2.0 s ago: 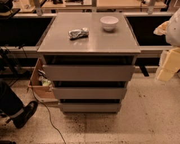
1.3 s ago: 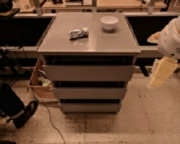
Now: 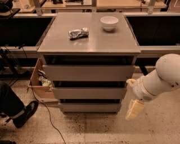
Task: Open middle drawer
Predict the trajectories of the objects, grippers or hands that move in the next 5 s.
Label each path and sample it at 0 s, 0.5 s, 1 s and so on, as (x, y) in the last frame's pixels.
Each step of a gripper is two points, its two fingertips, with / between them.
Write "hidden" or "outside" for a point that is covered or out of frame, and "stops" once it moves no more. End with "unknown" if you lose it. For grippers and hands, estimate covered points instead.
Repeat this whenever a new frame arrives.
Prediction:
robot gripper: (127, 81)/(128, 119) (123, 86)/(122, 121) (119, 91)/(115, 122) (115, 94)/(109, 123) (110, 94)/(104, 121) (108, 93)/(102, 119) (106, 89)/(98, 113) (103, 84)/(95, 107) (101, 82)/(92, 104) (99, 84)/(91, 104) (97, 86)/(90, 103)

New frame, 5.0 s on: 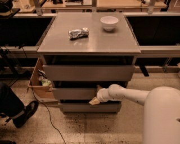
gray middle drawer: (89, 91) (89, 92) (89, 93) (89, 95) (89, 95) (89, 95) (89, 95) (89, 95) (89, 95) (89, 95) (89, 96)
robot gripper: (97, 86)/(90, 103) (96, 88)/(91, 99) (94, 91)/(91, 101) (95, 94)/(92, 108) (102, 96)/(96, 115) (103, 97)/(98, 120) (105, 98)/(99, 125) (103, 92)/(98, 119) (101, 90)/(95, 115) (97, 93)/(92, 113) (96, 97)/(92, 109)

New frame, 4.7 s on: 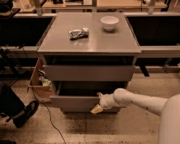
gray middle drawer: (89, 95) (89, 97) (89, 98) (89, 99) (89, 100) (89, 100) (89, 100) (89, 100) (89, 100) (89, 101) (89, 103)
robot gripper: (97, 94)/(91, 112) (95, 99)/(93, 107) (94, 102)/(93, 107) (94, 105)/(94, 110) (96, 102)/(95, 111) (99, 98)/(97, 111) (102, 93)/(98, 111) (101, 95)/(99, 103) (100, 98)/(100, 100) (97, 104)/(97, 105) (96, 107)/(96, 109)

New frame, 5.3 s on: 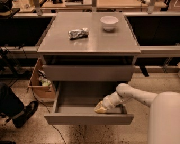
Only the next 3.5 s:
gray middle drawer: (89, 104) (89, 105) (89, 107) (89, 109) (89, 112) (89, 114) stops
robot gripper: (95, 109)/(95, 111) (94, 112)/(94, 114) (91, 116)/(92, 118) (87, 121)/(88, 123) (83, 126)/(84, 128) (84, 129)/(85, 131) (84, 128)/(85, 130) (85, 122)/(87, 125)

